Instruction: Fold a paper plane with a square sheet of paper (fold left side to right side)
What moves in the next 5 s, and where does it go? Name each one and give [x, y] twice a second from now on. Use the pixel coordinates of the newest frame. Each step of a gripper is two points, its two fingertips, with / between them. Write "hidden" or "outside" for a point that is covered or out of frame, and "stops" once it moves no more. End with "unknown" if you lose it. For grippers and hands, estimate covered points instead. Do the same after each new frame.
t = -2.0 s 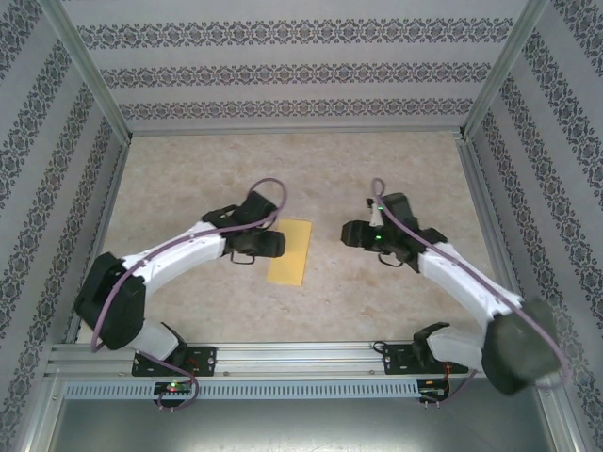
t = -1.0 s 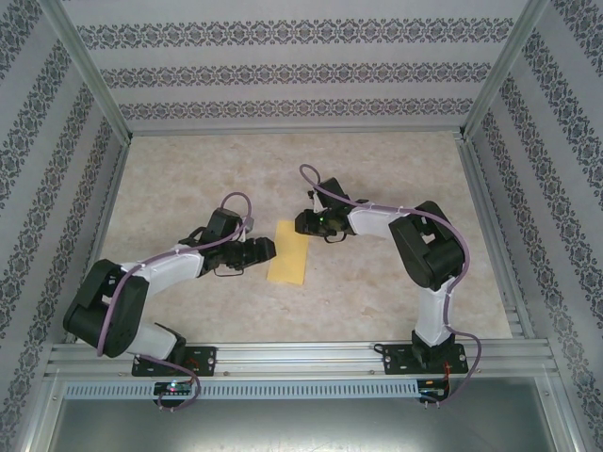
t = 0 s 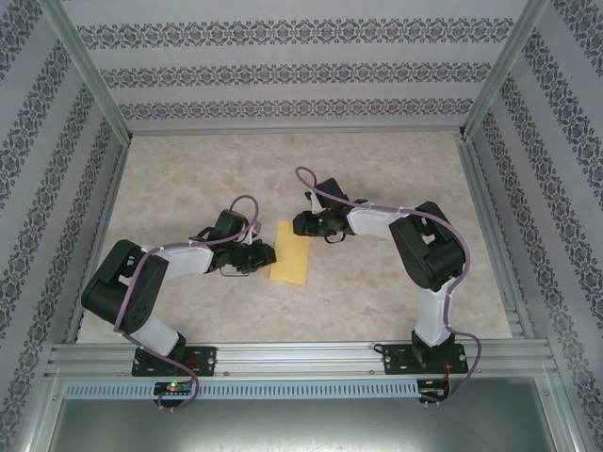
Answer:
robot's left gripper: [272, 262]/[277, 260] [279, 264]/[279, 264] [280, 261]/[280, 260] [280, 261]/[280, 260] [268, 255]/[280, 250] [287, 227]/[290, 226] [300, 236]/[301, 236] [300, 236]/[301, 236] [300, 236]/[301, 236] [300, 236]/[301, 236] [294, 225]/[303, 224]
robot's right gripper: [297, 229]/[308, 229] [307, 238]/[325, 230] [288, 295]/[303, 269] [280, 280]/[285, 270] [285, 272]/[285, 272] [283, 274]/[283, 274] [290, 266]/[290, 266] [308, 256]/[308, 256] stops

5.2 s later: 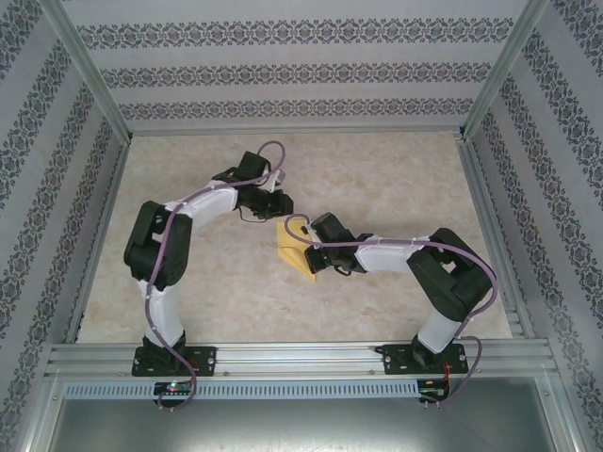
robot's left gripper: [287, 214]/[293, 213] [289, 247]/[291, 246] [297, 232]/[301, 231] stops

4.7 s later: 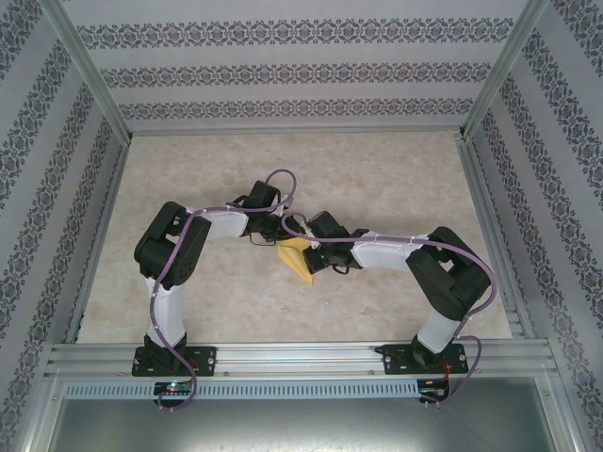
robot's left gripper: [298, 235]/[299, 234] [298, 235]/[300, 234] [298, 235]/[300, 234] [295, 235]/[301, 234] [282, 223]/[285, 222] [294, 248]/[295, 248] [294, 253]/[296, 253] [291, 258]/[292, 258] stops
robot's right gripper: [310, 258]/[310, 258] [309, 257]/[309, 257] [309, 258]/[309, 258] [309, 258]/[309, 258] [309, 258]/[309, 258] [309, 258]/[309, 258] [309, 258]/[309, 258] [309, 258]/[309, 258] [308, 258]/[309, 258] [302, 253]/[306, 252] [298, 278]/[300, 278]

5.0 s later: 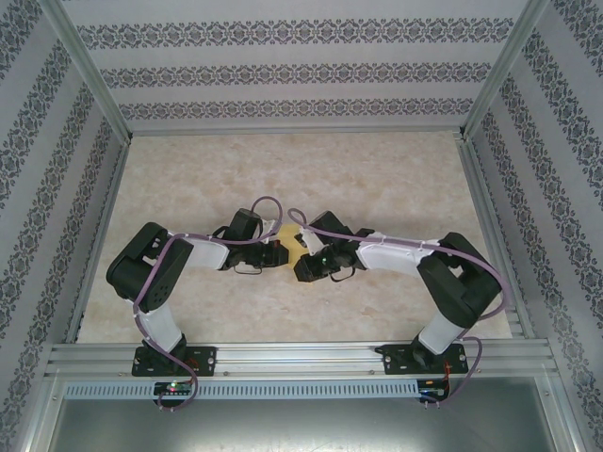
robot's left gripper: [289, 260]/[290, 260] [289, 260]/[290, 260] [289, 260]/[290, 260] [289, 260]/[290, 260] [290, 260]/[291, 260] [290, 260]/[291, 260] [290, 260]/[291, 260] [289, 260]/[292, 259] [300, 265]/[301, 265] [304, 272]/[305, 273] [303, 270]/[304, 270]
robot's right gripper: [297, 276]/[299, 276] [300, 280]/[302, 279] [301, 280]/[303, 279] [303, 279]/[305, 279] [304, 280]/[305, 280] [313, 284]/[313, 284] [310, 274]/[310, 274] [313, 279]/[313, 279] stops

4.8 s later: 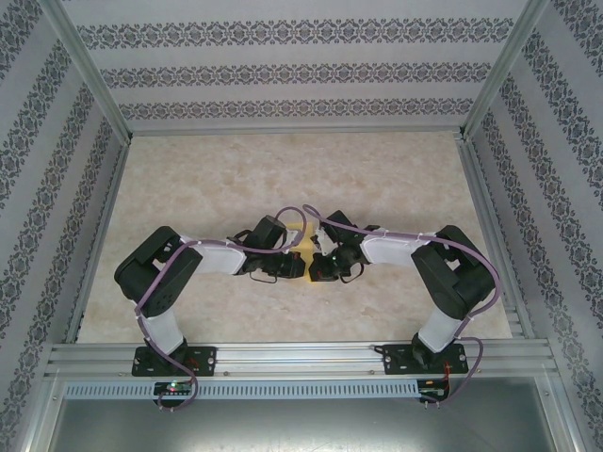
robot's left gripper: [304, 271]/[305, 271] [297, 262]/[297, 262] [282, 250]/[284, 250] [266, 237]/[273, 237] [262, 255]/[274, 250] [273, 257]/[285, 250] [282, 254]/[294, 248] [293, 252]/[301, 248] [295, 245]/[303, 241] [299, 243]/[305, 240] [299, 243]/[304, 241]
robot's right gripper: [313, 280]/[313, 280] [313, 278]/[313, 278] [313, 278]/[313, 278] [317, 277]/[320, 277] [310, 255]/[322, 253] [311, 256]/[311, 256] [316, 254]/[316, 254] [316, 251]/[325, 249] [308, 271]/[322, 263] [305, 273]/[318, 265] [309, 271]/[315, 267]

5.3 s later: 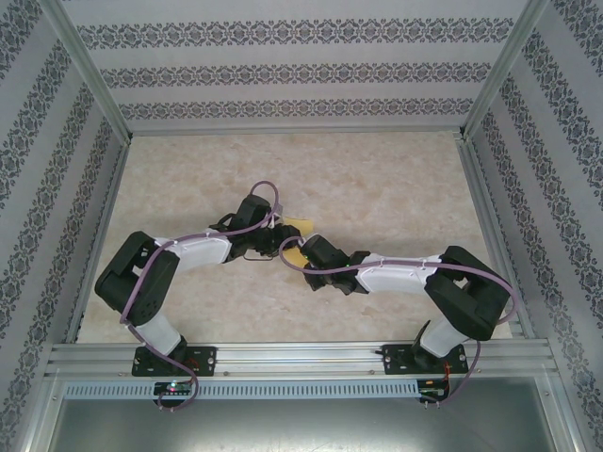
robot's left gripper: [295, 245]/[303, 241] [277, 242]/[294, 234] [274, 244]/[283, 239] [289, 244]/[297, 239] [294, 246]/[303, 241] stops
robot's right gripper: [311, 269]/[313, 268] [310, 268]/[310, 268] [310, 270]/[310, 270] [309, 269]/[309, 269] [308, 268]/[308, 268] [308, 269]/[309, 269] [306, 266]/[314, 265] [306, 248]/[314, 249] [307, 250]/[307, 250] stops

